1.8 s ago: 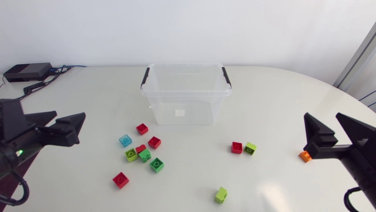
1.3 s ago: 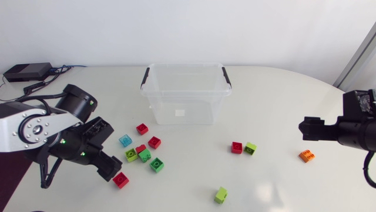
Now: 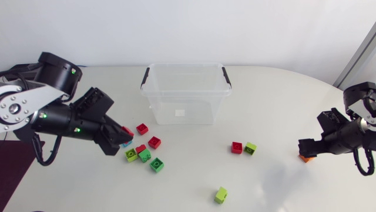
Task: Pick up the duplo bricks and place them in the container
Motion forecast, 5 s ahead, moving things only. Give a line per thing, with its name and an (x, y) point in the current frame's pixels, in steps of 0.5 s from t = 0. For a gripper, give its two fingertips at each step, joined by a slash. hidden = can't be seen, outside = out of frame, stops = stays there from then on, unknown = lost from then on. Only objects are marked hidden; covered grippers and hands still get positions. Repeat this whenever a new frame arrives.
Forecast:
red duplo brick: (126, 133) (149, 125) (171, 117) (189, 111) (189, 111) (181, 112) (173, 113) stops
orange duplo brick: (306, 156) (296, 141) (286, 127) (270, 104) (228, 71) (209, 86) (208, 108) stops
translucent blue duplo brick: (125, 140) (125, 140) (125, 140) (125, 140) (125, 140) (125, 140) (125, 140) (124, 140) (126, 122) (140, 85) (157, 87)
robot's left gripper: (127, 136)/(132, 142) (146, 79)/(152, 83) (165, 71)/(171, 73) (138, 74)/(156, 80) (109, 116)/(125, 128) (113, 126)/(126, 141) (120, 128)/(129, 141) (123, 139)/(128, 145) (117, 121)/(122, 126) (136, 83)/(143, 86) (159, 79)/(166, 82)
robot's right gripper: (296, 156)/(320, 154) (299, 161)/(313, 155) (302, 157)/(307, 154) (266, 115)/(272, 110) (219, 79)/(226, 75) (191, 74)/(204, 65) (217, 94)/(235, 79) (244, 130)/(261, 114) (250, 153)/(260, 136) (248, 161)/(253, 144) (251, 154)/(253, 147)

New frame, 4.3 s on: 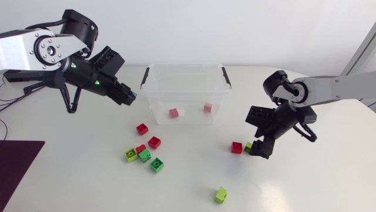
red duplo brick: (173, 113) (173, 113) (178, 110) (181, 108) (184, 106) stops
translucent blue duplo brick: (132, 95) (153, 69) (163, 113) (168, 114) (173, 115) stops
lime green duplo brick: (250, 148) (250, 148) (251, 151) (251, 151) (251, 151) (259, 140) (243, 100) (222, 99) (203, 110) (192, 116) (192, 116)
lime green duplo brick: (131, 155) (131, 155) (131, 155) (131, 155) (131, 155) (131, 155) (131, 155) hidden hidden hidden (170, 103)
robot's left gripper: (129, 97)/(135, 101) (150, 71)/(157, 74) (156, 80)/(173, 87) (119, 90)/(138, 102) (106, 135)/(118, 156) (122, 147)/(131, 168) (130, 149)/(136, 162) (125, 141)/(129, 147) (132, 80)/(138, 85) (166, 68)/(172, 72) (164, 67)/(181, 75)
robot's right gripper: (249, 158)/(256, 139) (246, 155)/(249, 146) (250, 142)/(252, 135) (249, 152)/(255, 135) (246, 162)/(249, 150) (260, 153)/(261, 147) (244, 108)/(247, 102) (210, 80)/(214, 76) (202, 86)/(216, 75) (227, 127)/(240, 109) (240, 159)/(243, 137)

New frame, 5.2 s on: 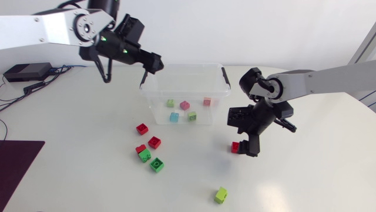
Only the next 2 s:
red duplo brick: (236, 148) (237, 149) (244, 137) (239, 105) (219, 78)
robot's left gripper: (145, 61)/(164, 70) (108, 90)/(125, 104) (125, 120)/(139, 134) (133, 127)/(144, 138) (140, 129)/(145, 133)
robot's right gripper: (238, 157)/(239, 136) (234, 156)/(235, 143) (244, 149)/(244, 141) (236, 111)/(238, 102) (213, 72)/(217, 65)

